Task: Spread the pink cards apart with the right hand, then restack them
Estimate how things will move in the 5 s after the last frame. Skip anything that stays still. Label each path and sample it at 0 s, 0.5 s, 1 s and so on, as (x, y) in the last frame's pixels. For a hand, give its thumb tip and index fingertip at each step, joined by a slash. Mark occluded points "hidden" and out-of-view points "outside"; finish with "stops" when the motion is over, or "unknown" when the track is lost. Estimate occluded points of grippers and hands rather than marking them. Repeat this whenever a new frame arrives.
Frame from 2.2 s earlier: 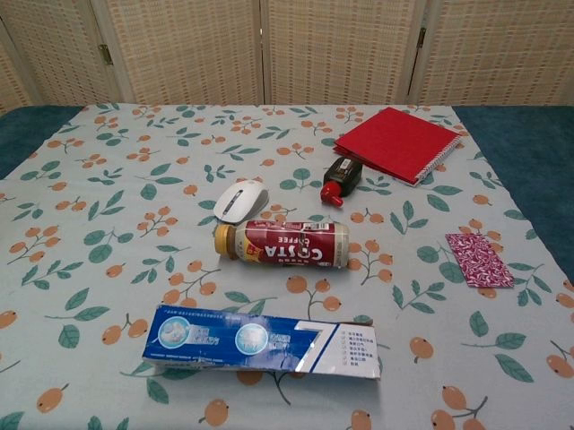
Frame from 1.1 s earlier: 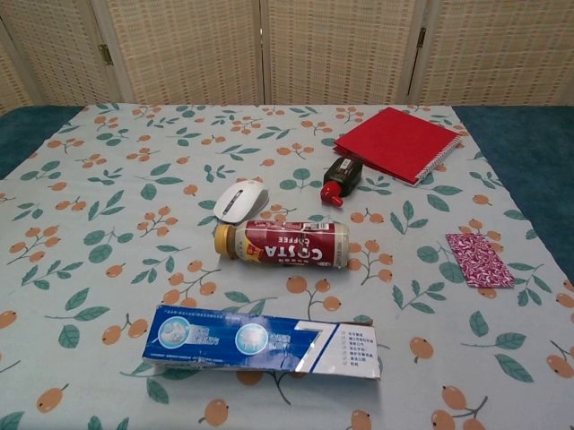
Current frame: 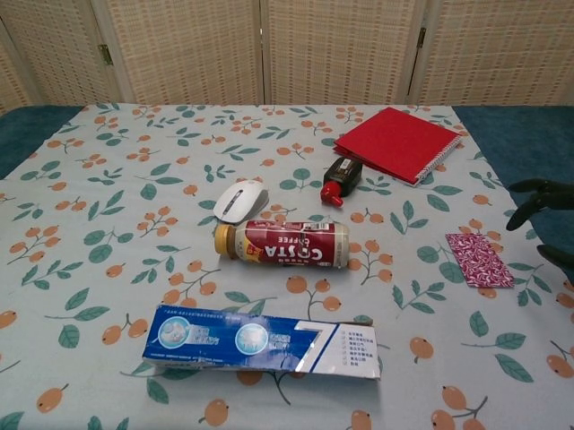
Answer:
pink patterned card: (480, 261) (480, 261) (480, 261) (465, 262) (447, 264) (446, 264) (435, 264) (419, 266) (410, 268) (413, 272) (423, 285)
pink patterned card: (479, 260) (479, 260) (479, 260) (474, 261) (468, 262) (467, 262) (452, 262) (432, 264) (421, 265) stops
black and silver robot hand: (538, 248)/(509, 228) (508, 267)/(484, 250) (513, 273)/(492, 256) (493, 279)/(473, 263) (471, 278)/(450, 261) (481, 280)/(461, 263) (476, 281)/(457, 266) (457, 273)/(439, 258) (437, 266)/(420, 251) (429, 273)/(412, 259) (447, 291)/(427, 276)

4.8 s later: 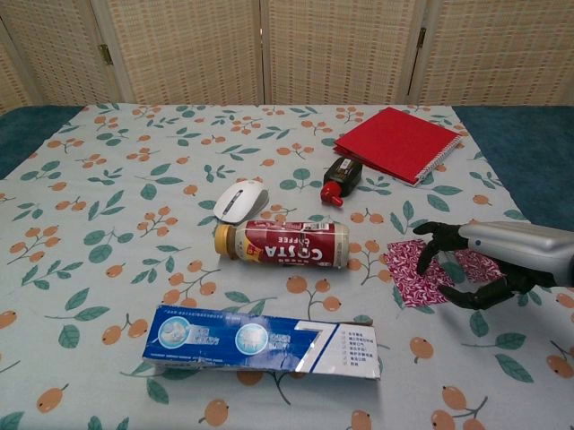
pink patterned card: (418, 278) (431, 296) (436, 301) (449, 324) (455, 333) stops
black and silver robot hand: (439, 288)/(420, 273) (459, 296)/(438, 279) (448, 298)/(428, 283) (462, 323)/(439, 305) (486, 271)/(462, 248) (494, 257)/(469, 221) (490, 284)/(465, 225) (489, 284)/(463, 223) (484, 285)/(461, 229) (483, 285)/(462, 232) (489, 286)/(467, 234)

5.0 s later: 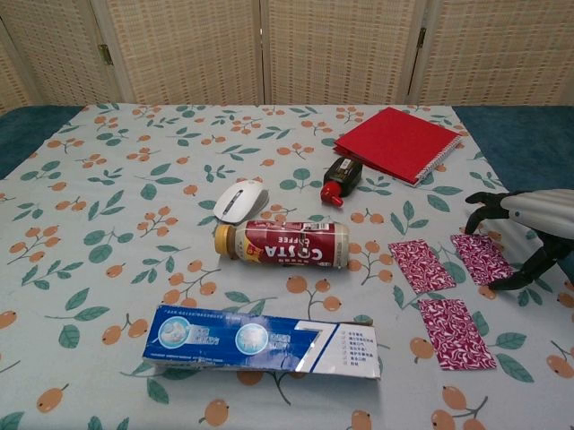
pink patterned card: (483, 260) (486, 256) (470, 295) (453, 321) (452, 325) (452, 332) stops
black and silver robot hand: (489, 286)/(467, 234) (500, 282)/(480, 231) (487, 325)/(462, 265) (471, 353)/(444, 289) (467, 359)/(438, 291) (468, 361)/(436, 290) (464, 304)/(438, 239) (446, 286)/(422, 231) (438, 289)/(413, 233) (432, 293)/(409, 236) (429, 293)/(409, 237)

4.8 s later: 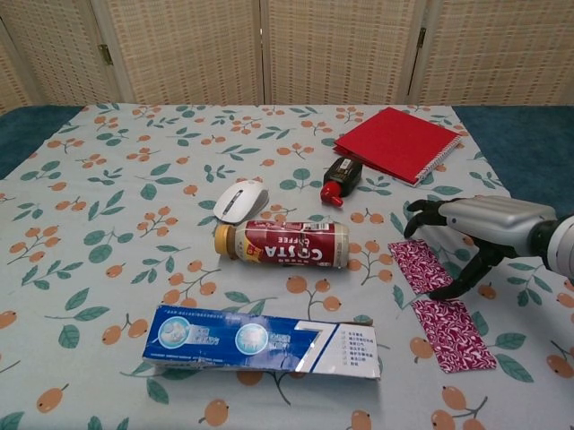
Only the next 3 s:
pink patterned card: (421, 265) (422, 263) (441, 263) (446, 317) (446, 322) (450, 328) (451, 330)
black and silver robot hand: (429, 295)/(406, 237) (430, 289)/(413, 237) (458, 287)/(445, 242) (466, 345)/(443, 290) (466, 355)/(436, 291) (468, 362)/(435, 292) (478, 342)/(444, 270)

